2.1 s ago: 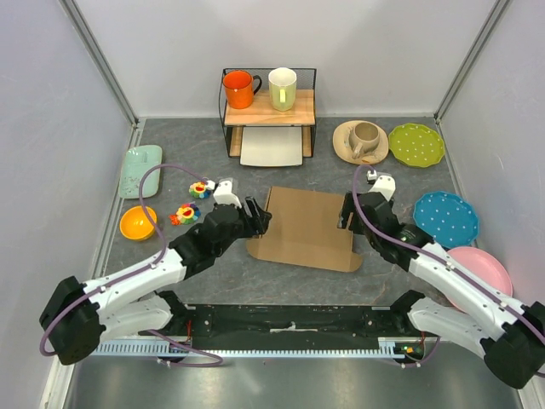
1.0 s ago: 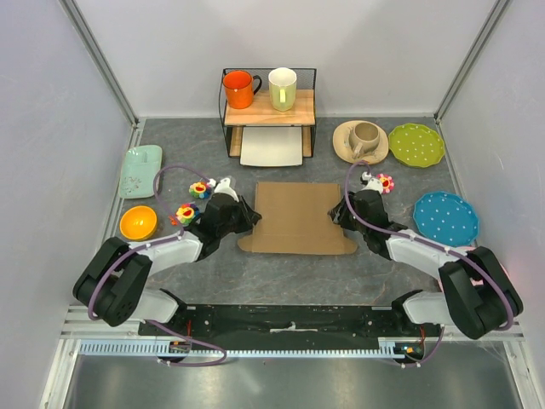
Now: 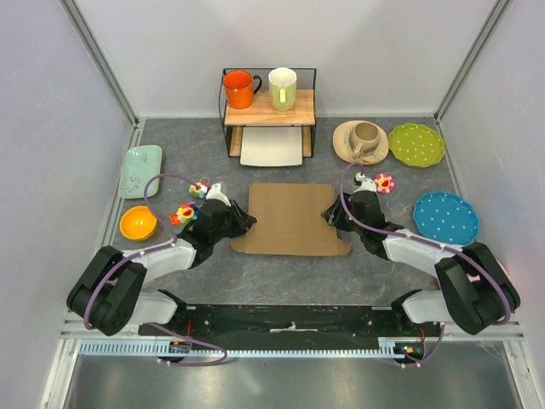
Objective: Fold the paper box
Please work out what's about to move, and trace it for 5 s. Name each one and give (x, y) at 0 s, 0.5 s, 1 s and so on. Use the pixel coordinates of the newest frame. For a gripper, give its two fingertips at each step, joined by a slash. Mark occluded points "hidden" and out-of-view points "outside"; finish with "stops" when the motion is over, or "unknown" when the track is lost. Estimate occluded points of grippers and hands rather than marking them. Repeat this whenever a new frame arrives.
robot's left gripper: (251, 221)/(254, 220) (244, 219)/(251, 216) (230, 209)/(243, 203) (217, 223)/(227, 216) (233, 226)/(237, 223) (238, 224)/(239, 223) (243, 227)/(244, 227) (243, 218)/(244, 218) (242, 219)/(244, 218) (240, 234)/(242, 233) (240, 231)/(242, 230)
robot's right gripper: (324, 215)/(333, 217) (320, 209)/(334, 212) (328, 202)/(349, 207) (351, 219)/(356, 221) (340, 223)/(341, 223) (337, 223)/(337, 223) (335, 231)/(335, 231) (338, 223)/(338, 223) (341, 210)/(341, 210) (339, 238)/(339, 238) (338, 234)/(338, 234)

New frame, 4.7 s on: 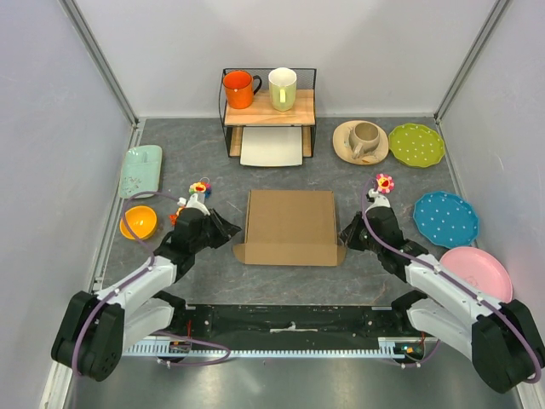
brown cardboard box: (290, 228) (290, 228) (291, 228) (294, 226) (297, 222) (298, 217) (295, 208) (293, 198) (293, 192) stops
robot's left gripper: (237, 230)/(239, 228) (241, 232)/(243, 231) (242, 234)/(244, 233) (246, 230)/(247, 230) (248, 222)/(249, 221) (247, 208)/(248, 207) (244, 204)/(246, 203) (242, 194)/(244, 191) (243, 177)/(246, 174) (242, 187)/(246, 182) (229, 191)/(237, 183)
robot's right gripper: (339, 234)/(339, 234) (338, 235)/(338, 235) (338, 240)/(338, 240) (340, 240)/(340, 240) (346, 219)/(346, 219) (347, 211)/(347, 211) (343, 199)/(344, 199) (341, 190)/(346, 192) (346, 178)/(354, 181) (345, 177)/(357, 181) (356, 175)/(370, 181)

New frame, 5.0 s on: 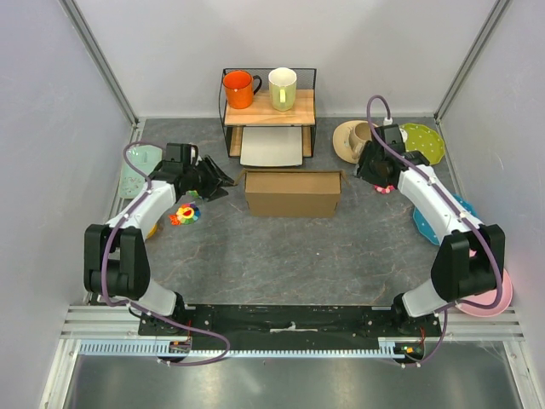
brown cardboard box: (293, 193) (293, 193) (293, 193) (291, 192) (291, 192) (292, 191) (293, 189) (293, 184) (292, 181) (289, 179) (286, 179)
robot's left gripper: (228, 192)/(235, 184) (210, 185)/(218, 176) (202, 177)/(211, 168) (203, 167)/(211, 159) (205, 167)/(213, 160) (207, 167)/(214, 160) (208, 165)/(215, 158) (210, 164)/(218, 156) (228, 153)/(239, 153) (237, 157)/(248, 161) (232, 154)/(242, 157)
robot's right gripper: (357, 175)/(372, 181) (356, 162)/(374, 167) (348, 186)/(365, 186) (342, 185)/(356, 184) (342, 180)/(358, 179) (342, 174)/(354, 174) (343, 174)/(346, 174) (343, 173)/(343, 173) (341, 171)/(342, 171) (338, 169)/(338, 169) (336, 169)/(336, 169)

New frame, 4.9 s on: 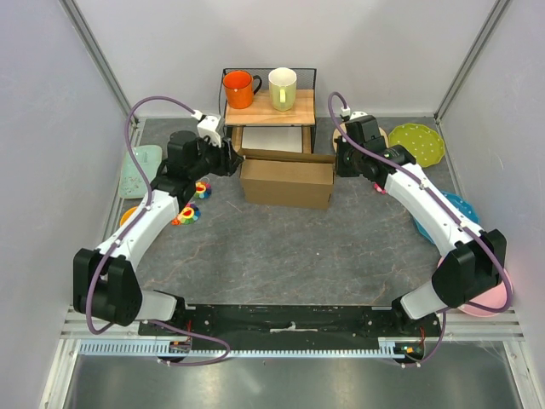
robot's left gripper: (232, 154)/(243, 158) (237, 155)/(242, 157) (241, 158)/(241, 158) (241, 158)/(241, 158) (242, 157)/(242, 157) (243, 156)/(243, 156) (241, 162)/(248, 164) stops

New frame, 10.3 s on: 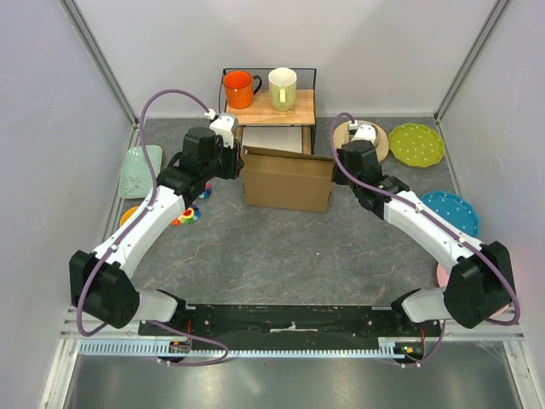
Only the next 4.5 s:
robot's left gripper: (235, 161)/(243, 163) (240, 156)/(247, 158) (240, 152)/(246, 154) (243, 154)/(243, 154) (243, 162)/(243, 162) (243, 162)/(243, 162) (243, 163)/(243, 163) (244, 162)/(244, 162) (245, 163)/(245, 163) (240, 166)/(247, 168)

